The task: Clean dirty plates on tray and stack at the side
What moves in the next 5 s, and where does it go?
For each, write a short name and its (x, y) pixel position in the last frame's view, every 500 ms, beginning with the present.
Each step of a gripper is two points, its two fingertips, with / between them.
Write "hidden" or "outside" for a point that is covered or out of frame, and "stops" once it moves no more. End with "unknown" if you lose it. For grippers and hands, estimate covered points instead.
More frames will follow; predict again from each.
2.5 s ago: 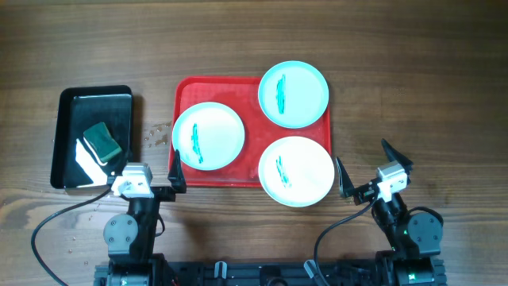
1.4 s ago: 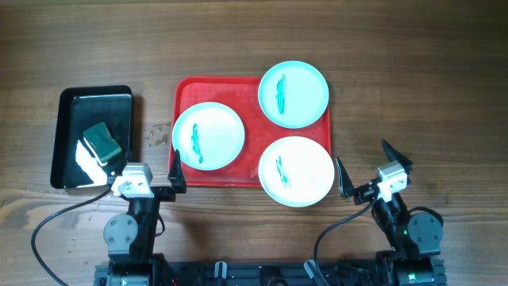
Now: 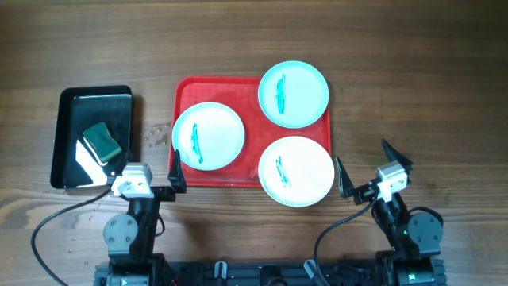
robot's left gripper: (131, 152)/(174, 149) (131, 152)/(174, 149) (131, 152)/(174, 149) (125, 147)/(170, 143) (114, 112)/(160, 103) (146, 110)/(183, 97) (116, 111)/(151, 91) (85, 127)/(121, 101) (90, 132)/(123, 107) (88, 131)/(123, 105) (95, 143)/(105, 136)
robot's right gripper: (338, 157)/(380, 140) (338, 157)/(380, 140) (338, 157)/(381, 140) (338, 154)/(380, 137) (325, 107)/(362, 86) (309, 90)/(338, 85) (252, 101)/(275, 99) (236, 130)/(249, 128) (242, 129)/(243, 129) stops

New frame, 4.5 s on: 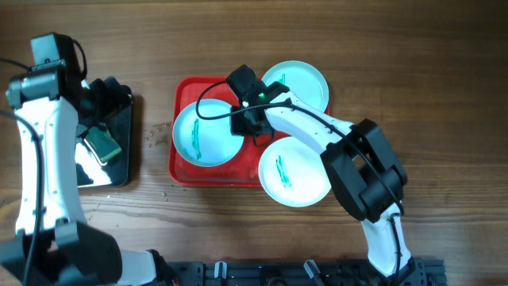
green sponge: (102, 143) (102, 143) (103, 145) (106, 149) (132, 113) (155, 113) (177, 115) (195, 132) (199, 128) (205, 136) (212, 127)
robot's left gripper: (88, 131)/(123, 105) (95, 143)/(105, 136) (102, 148)/(111, 143) (111, 153)/(111, 153) (126, 116)/(126, 116) (106, 124)/(106, 124) (190, 113)/(190, 113) (198, 127)/(199, 127) (208, 114)/(208, 114) (220, 129)/(220, 129) (201, 133)/(201, 133)

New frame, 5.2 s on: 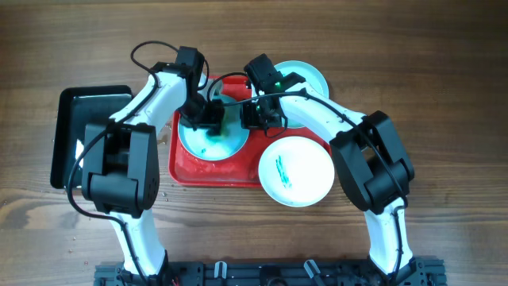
green sponge: (215, 123) (169, 87) (159, 87) (151, 87) (153, 87) (153, 88) (153, 90) (184, 108) (191, 108) (181, 97) (171, 85)
light blue plate: (214, 127) (214, 127) (221, 102) (223, 90) (217, 122) (216, 129) (216, 130) (213, 120) (214, 116) (217, 116) (220, 116)
robot's left gripper: (219, 128)/(219, 128) (168, 83)/(168, 83) (149, 84)/(149, 84) (150, 84)/(150, 84) (151, 85)/(152, 85) (152, 86)/(152, 85) (152, 87)/(152, 87) (190, 96)/(190, 96) (203, 132)/(203, 132) (189, 103)/(189, 103) (196, 86)/(196, 86)
robot's right gripper: (246, 125)/(247, 126) (246, 125)/(247, 125) (242, 106)/(243, 105) (247, 82)/(247, 81) (253, 113)/(253, 113) (236, 114)/(246, 112) (233, 110)/(243, 106) (247, 117)/(248, 117) (247, 115)/(247, 115) (247, 112)/(247, 112) (244, 116)/(244, 116)

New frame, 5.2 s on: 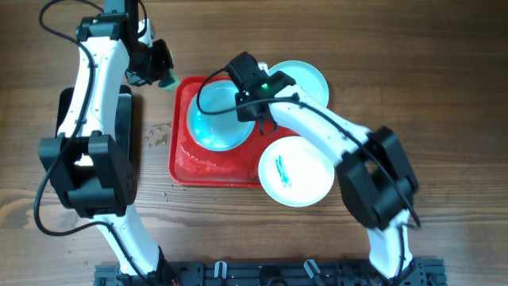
green sponge: (167, 80) (166, 81) (165, 82) (165, 83) (170, 83) (173, 83) (180, 89) (190, 100) (199, 110) (210, 128) (219, 123)
light blue plate: (221, 116) (252, 102) (283, 88) (383, 103) (377, 115) (375, 119) stops
white plate: (296, 172) (296, 172) (296, 172) (296, 172) (296, 172) (296, 172) (281, 163) (256, 149) (231, 135) (221, 132) (223, 128)
robot's left gripper: (167, 77)/(167, 77) (166, 77)/(166, 77) (163, 79)/(163, 79) (163, 80)/(164, 80) (169, 79)/(169, 78) (170, 79)/(170, 78) (173, 79)/(173, 78) (172, 79)/(172, 78) (194, 91)/(194, 91) (210, 118)/(211, 118) (228, 131)/(228, 131)
robot's right gripper: (255, 107)/(255, 107) (247, 88)/(247, 88) (261, 95)/(261, 95) (420, 113)/(420, 114) (388, 129)/(400, 138) (325, 162)/(340, 164) (317, 162)/(317, 162) (263, 137)/(264, 137) (254, 132)/(255, 132) (253, 133)/(254, 133) (256, 130)/(257, 130)

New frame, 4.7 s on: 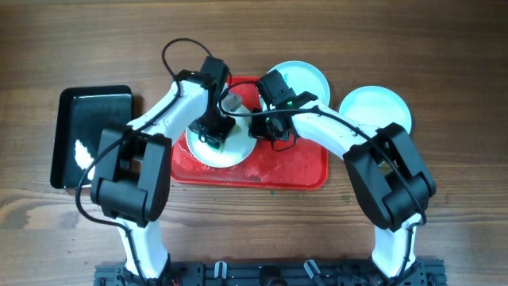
green sponge: (214, 138) (221, 112) (220, 153) (235, 125) (237, 130) (224, 125) (221, 132) (196, 113) (190, 106) stops
white plate: (221, 134) (224, 124) (217, 139) (220, 127) (219, 127) (217, 130) (214, 135) (220, 127) (236, 116) (251, 102) (261, 114)
robot's left gripper: (222, 139)/(222, 140) (222, 106)/(222, 106) (226, 153)/(227, 153) (202, 121)/(202, 121) (239, 144)/(239, 144) (198, 124)/(198, 124) (239, 122)/(239, 122) (174, 92)/(175, 92) (186, 101)/(187, 101) stops
robot's right gripper: (254, 133)/(254, 133) (256, 130)/(257, 130) (251, 135)/(251, 135) (252, 132)/(252, 132) (250, 133)/(250, 133) (249, 133)/(249, 133) (249, 133)/(249, 133) (251, 134)/(251, 134) (271, 119)/(271, 119) (270, 104)/(270, 104) (297, 102)/(297, 102)

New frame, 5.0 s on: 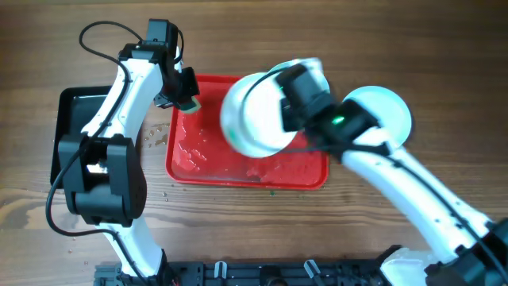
green sponge: (190, 105) (190, 105) (190, 105) (190, 105) (189, 106) (190, 105) (190, 104) (191, 103) (200, 108) (210, 117) (225, 141)
white plate: (261, 114) (382, 107) (375, 118) stops
mint green plate: (294, 95) (294, 95) (294, 95) (293, 95) (288, 95) (287, 95) (275, 102) (245, 119) (227, 126) (226, 125) (228, 130)
robot's left gripper: (188, 99)/(188, 99) (188, 100)/(188, 100) (188, 99)/(188, 99) (188, 99)/(188, 99) (188, 100)/(188, 100) (188, 100)/(188, 100) (188, 100)/(188, 100) (188, 97)/(188, 97) (205, 102)/(205, 102) (212, 111)/(212, 111) (230, 141)/(230, 141)
robot's right gripper: (297, 102)/(297, 102) (422, 127)/(422, 127) (351, 92)/(364, 99) (306, 125)/(313, 130) (273, 135)/(279, 137) (317, 99)/(325, 99) (317, 101)/(319, 101) (270, 125)/(270, 125) (259, 127)/(260, 127) stops

